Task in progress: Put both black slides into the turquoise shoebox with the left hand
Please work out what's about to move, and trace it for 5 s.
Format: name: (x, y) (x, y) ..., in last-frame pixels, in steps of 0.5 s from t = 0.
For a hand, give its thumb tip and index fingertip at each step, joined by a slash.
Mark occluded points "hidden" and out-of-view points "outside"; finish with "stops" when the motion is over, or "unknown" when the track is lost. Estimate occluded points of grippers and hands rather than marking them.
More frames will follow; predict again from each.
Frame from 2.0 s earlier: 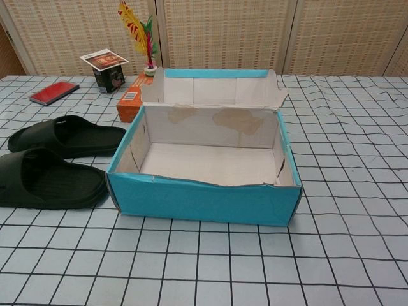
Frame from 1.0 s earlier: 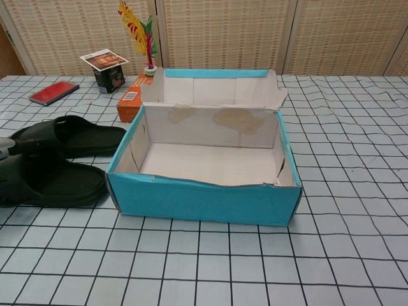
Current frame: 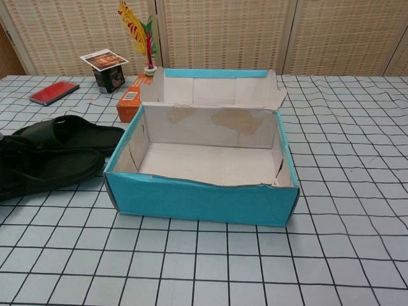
black slide sandal: (35, 170) (28, 142) (45, 102) (159, 91) (206, 116) (212, 129) (204, 142) (195, 152) (200, 150) (201, 152) (200, 159)
turquoise shoebox: (205, 153) (205, 153) (205, 153) (205, 153) (205, 153) (205, 153) (202, 152) (192, 150) (193, 155) stops
left robot hand: (34, 179)/(33, 153) (24, 154)/(23, 124) (47, 115)/(47, 78) (160, 108)/(159, 62) (211, 131)/(206, 93) (224, 139)/(212, 112) (215, 152)/(206, 126) (196, 164)/(199, 137) (197, 158)/(215, 120) (191, 156)/(224, 112) (182, 142)/(218, 96)

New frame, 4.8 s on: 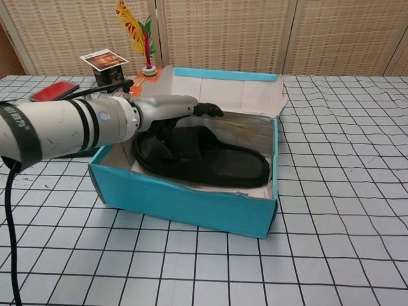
black slide sandal: (68, 138) (68, 138) (68, 138) (68, 138) (68, 138) (65, 139) (61, 132) (54, 107) (53, 85) (87, 76) (149, 95)
left robot hand: (180, 157)/(223, 115) (184, 120)/(211, 69) (112, 110)/(131, 68) (66, 137)/(93, 101) (54, 151)/(82, 115) (55, 153)/(76, 120) (53, 142)/(73, 116) (41, 114)/(60, 91) (32, 90)/(53, 66) (52, 82)/(75, 53) (106, 99)/(132, 69)

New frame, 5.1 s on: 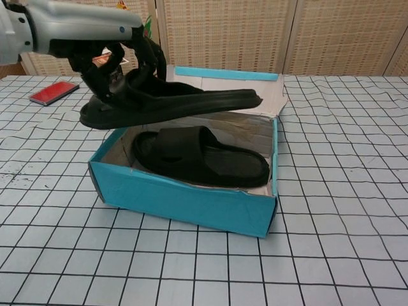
black slide sandal: (200, 158) (200, 158) (198, 156) (201, 155) (194, 153) (191, 156) (196, 154) (195, 154) (192, 154) (190, 156) (189, 156)
black slide sandal: (163, 102) (161, 129) (167, 162) (182, 156) (171, 161) (168, 175) (177, 173) (174, 179) (173, 178) (171, 172) (170, 171)
turquoise shoebox: (194, 155) (194, 155) (190, 154) (196, 152) (187, 154) (184, 159) (191, 157) (189, 158) (187, 158) (183, 157) (182, 157)
left robot hand: (119, 105)/(146, 75) (129, 129)/(155, 102) (150, 159)/(171, 139) (173, 149)/(189, 130) (168, 156)/(179, 137) (173, 173)/(179, 150) (184, 171)/(187, 147) (177, 181)/(181, 157) (173, 172)/(184, 146) (164, 146)/(194, 111) (126, 136)/(169, 93)

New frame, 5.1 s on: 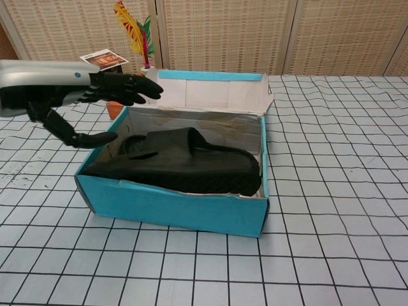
black slide sandal: (170, 171) (170, 171) (170, 171) (171, 176) (174, 178) (179, 176) (184, 172) (186, 171) (186, 172) (184, 177) (185, 176)
turquoise shoebox: (182, 157) (182, 157) (182, 157) (183, 156) (184, 157) (187, 156) (191, 154) stops
left robot hand: (117, 135)/(163, 91) (87, 174)/(145, 133) (76, 191)/(134, 149) (76, 207)/(133, 167) (79, 209)/(135, 169) (86, 203)/(145, 158) (103, 206)/(163, 159) (112, 193)/(172, 146) (124, 209)/(179, 167) (126, 217)/(178, 177) (121, 204)/(175, 160)

